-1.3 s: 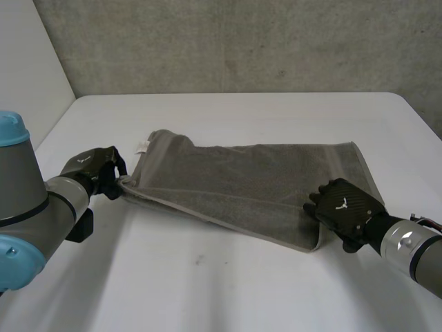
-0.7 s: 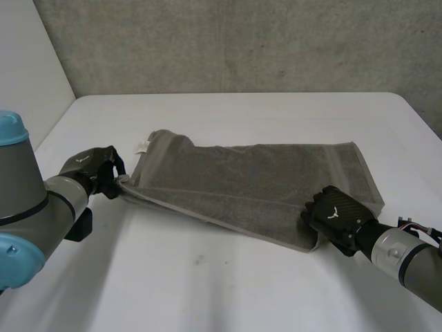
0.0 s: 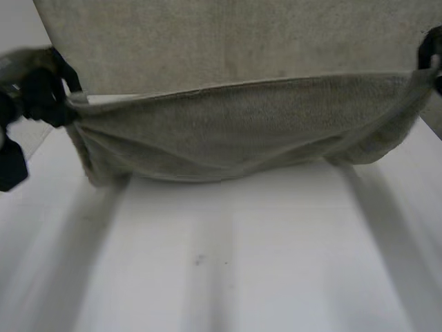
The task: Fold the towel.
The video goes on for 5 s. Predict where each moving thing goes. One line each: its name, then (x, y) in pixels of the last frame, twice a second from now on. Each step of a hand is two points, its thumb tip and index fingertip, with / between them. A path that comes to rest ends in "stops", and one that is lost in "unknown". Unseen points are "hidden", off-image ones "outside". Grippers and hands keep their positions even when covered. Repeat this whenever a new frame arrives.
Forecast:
gray towel: (249, 129) (231, 134) (214, 140) (197, 146) (181, 150) (165, 154) (162, 162) (214, 186) (245, 135) (239, 124) (233, 168)
left five-fingered robot hand: (71, 115)/(79, 93) (81, 130)/(88, 109) (91, 145)/(98, 126) (101, 160)/(108, 142) (83, 134)/(90, 112) (65, 107)/(72, 81) (59, 96)/(66, 67) (101, 141)/(107, 121) (126, 169)/(131, 154) (110, 185)/(115, 174) (111, 193)/(117, 182)
right five-fingered robot hand: (439, 87)/(423, 68) (402, 119)/(383, 88) (366, 151)/(343, 107) (329, 183)/(303, 127) (305, 157)/(284, 115) (280, 132)/(266, 104) (269, 120)/(259, 103) (315, 159)/(300, 144) (343, 182)/(325, 168) (330, 193)/(318, 180) (329, 200)/(318, 188)

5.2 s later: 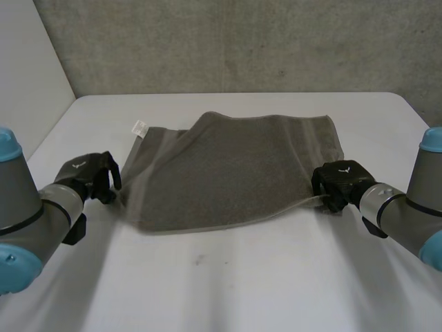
left five-fingered robot hand: (112, 199)/(118, 187) (112, 211)/(123, 187) (111, 224)/(128, 188) (112, 232)/(131, 187) (115, 220)/(129, 182) (113, 219)/(127, 182) (113, 225)/(132, 187) (117, 227)/(132, 192) (101, 212)/(113, 183) (86, 197)/(95, 174) (70, 183)/(77, 165)
right five-fingered robot hand: (329, 205)/(317, 194) (328, 208)/(317, 197) (327, 211)/(318, 200) (327, 214)/(318, 202) (327, 214)/(318, 202) (327, 214)/(318, 202) (327, 214)/(318, 203) (327, 215)/(318, 203) (333, 214)/(323, 189) (340, 213)/(328, 175) (347, 212)/(333, 161)

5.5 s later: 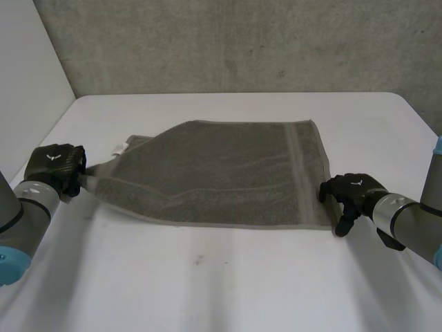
gray towel: (221, 174) (221, 174) (219, 173) (217, 172) (219, 178) (235, 212) (249, 212) (249, 196) (252, 190) stops
left five-fingered robot hand: (75, 191)/(83, 172) (75, 192)/(83, 172) (75, 192)/(83, 173) (76, 193)/(83, 173) (79, 204)/(88, 184) (95, 259)/(107, 239) (105, 236)/(117, 217) (122, 184)/(131, 169) (130, 177)/(137, 163) (123, 154)/(128, 98) (118, 208)/(133, 170)
right five-fingered robot hand: (340, 233)/(322, 199) (336, 227)/(322, 198) (333, 215)/(320, 191) (330, 203)/(317, 183) (339, 199)/(325, 184) (395, 229)/(374, 214) (407, 212)/(387, 196) (368, 166)/(358, 151) (370, 158)/(361, 143) (387, 133)/(372, 74) (363, 182)/(348, 156)

